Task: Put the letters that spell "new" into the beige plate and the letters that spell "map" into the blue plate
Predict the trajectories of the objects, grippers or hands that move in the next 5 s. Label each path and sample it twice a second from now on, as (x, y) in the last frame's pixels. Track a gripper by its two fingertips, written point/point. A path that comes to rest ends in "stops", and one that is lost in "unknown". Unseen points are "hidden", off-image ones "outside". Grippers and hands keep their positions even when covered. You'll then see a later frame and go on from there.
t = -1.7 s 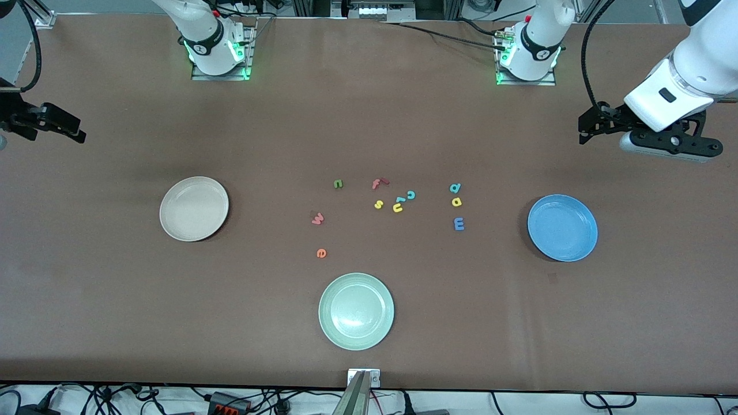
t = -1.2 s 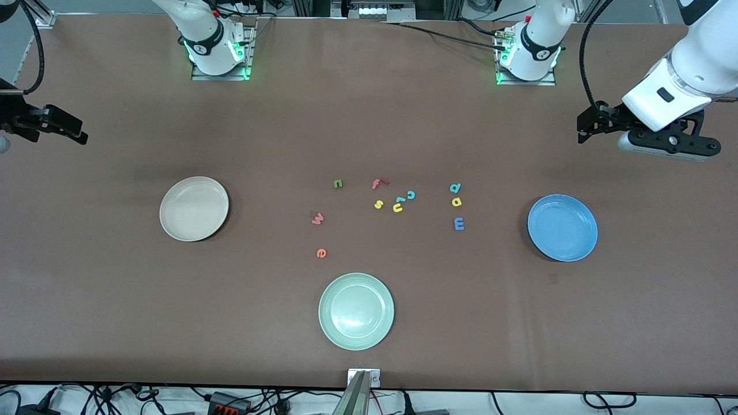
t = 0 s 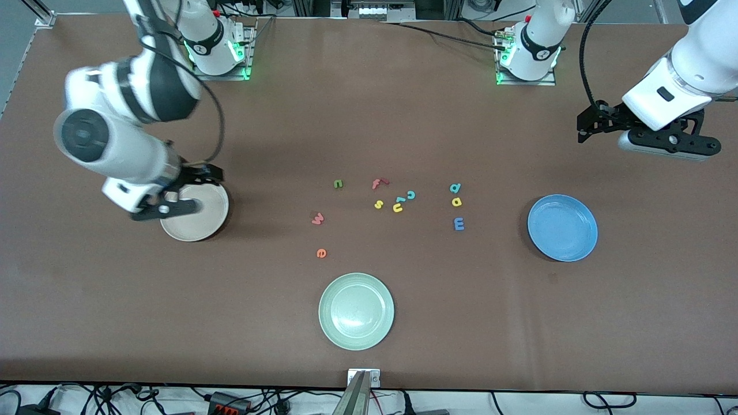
blue letter m: (459, 224) (459, 224) (459, 224) hidden hidden hidden hidden hidden hidden hidden (555, 231)
robot's left gripper: (581, 139)/(627, 146) (576, 142)/(622, 149) (538, 165)/(578, 174) (479, 207)/(514, 212) (453, 222)/(483, 220) (448, 224)/(476, 222) (451, 222)/(461, 221) (468, 221)/(477, 221) (534, 217)/(544, 219) (543, 219)/(561, 223) (481, 203)/(514, 208)
robot's right gripper: (179, 189)/(216, 183) (247, 206)/(280, 205) (287, 205)/(315, 215) (304, 213)/(324, 222) (307, 214)/(322, 221) stops

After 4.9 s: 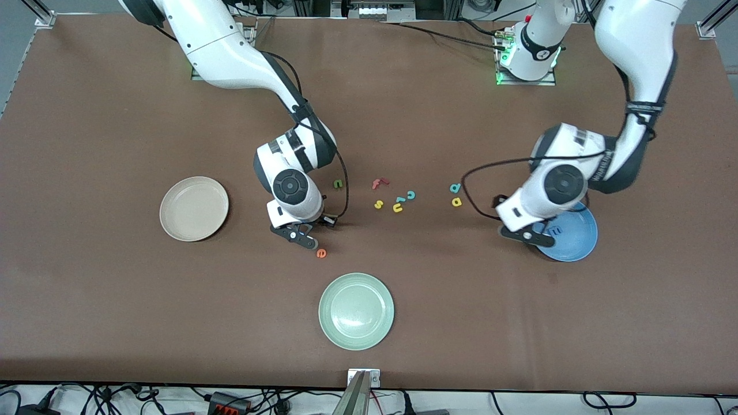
yellow letter a: (457, 202) hidden hidden hidden hidden hidden hidden (542, 224) stops
robot's left gripper: (503, 209)/(536, 216) (454, 204)/(484, 203) (447, 202)/(471, 199) (453, 202)/(461, 201) (492, 202)/(502, 202) (549, 209)/(559, 210) (534, 208)/(557, 211) (473, 190)/(504, 196) (442, 178)/(467, 191) (447, 184)/(462, 193) (457, 189)/(465, 193)
robot's right gripper: (311, 217)/(323, 222) (312, 219)/(319, 223) (272, 215)/(280, 217) (204, 193)/(213, 194) (199, 197)/(208, 198) (201, 217)/(232, 217) (265, 236)/(298, 234) (300, 247)/(328, 245) (311, 249)/(329, 247) (311, 252)/(329, 251) (315, 253)/(326, 252)

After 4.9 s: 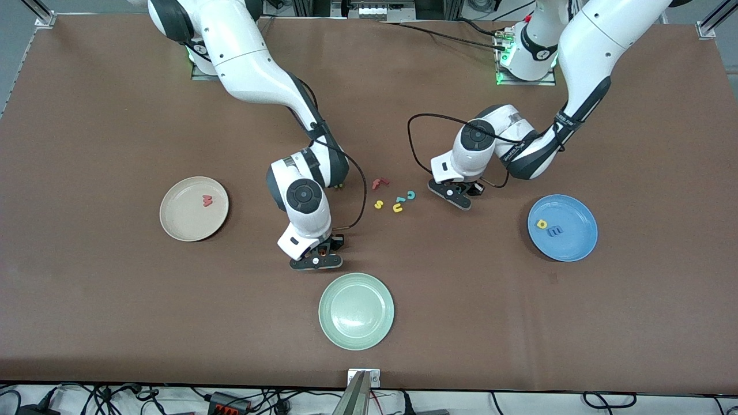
orange letter e: (322, 252) hidden hidden hidden hidden hidden hidden (189, 203) stops
robot's left gripper: (454, 188)/(461, 192) (510, 207)/(518, 212) (557, 208)/(567, 214) (544, 204)/(571, 223) (566, 198)/(603, 215) (596, 176)/(640, 190) (605, 162)/(651, 169) (604, 165)/(651, 167) (600, 158)/(645, 160) stops
robot's right gripper: (314, 253)/(327, 252) (316, 253)/(325, 252) (284, 242)/(294, 241) (217, 211)/(226, 211) (177, 193)/(186, 194) (181, 201)/(190, 201) (190, 210)/(221, 207) (284, 204)/(315, 199) (318, 186)/(346, 183) (329, 186)/(350, 183) (333, 186)/(345, 184)

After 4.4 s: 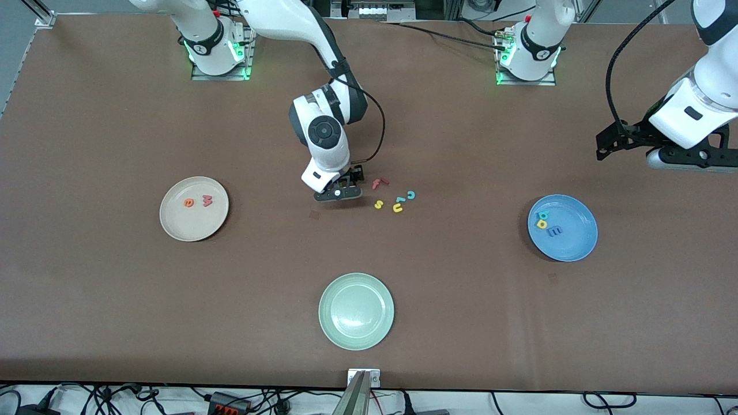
robot's right gripper: (326, 186)/(352, 182) (333, 186)/(347, 184) (335, 187)/(342, 186) (300, 204)/(309, 204) (199, 198)/(208, 198) (176, 199)/(185, 199) (189, 200)/(197, 199) (181, 201)/(201, 199) (172, 208)/(203, 205) (168, 220)/(200, 217) (168, 219)/(202, 219)

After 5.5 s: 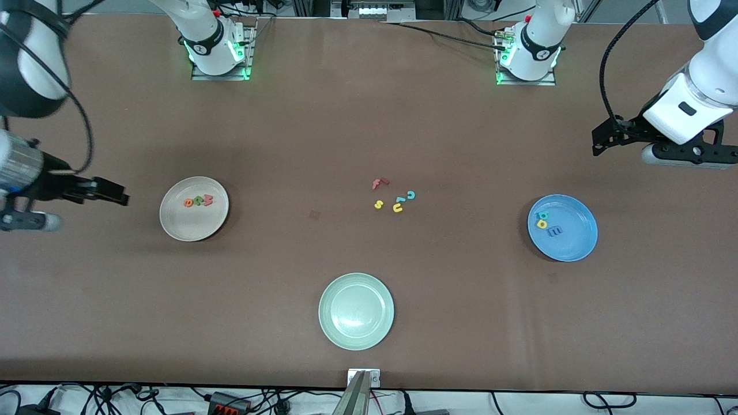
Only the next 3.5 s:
robot's right gripper: (84, 200)/(124, 201) (19, 178)/(61, 183) (22, 166)/(66, 170) (35, 142)/(77, 146) (35, 137)/(78, 141) stops

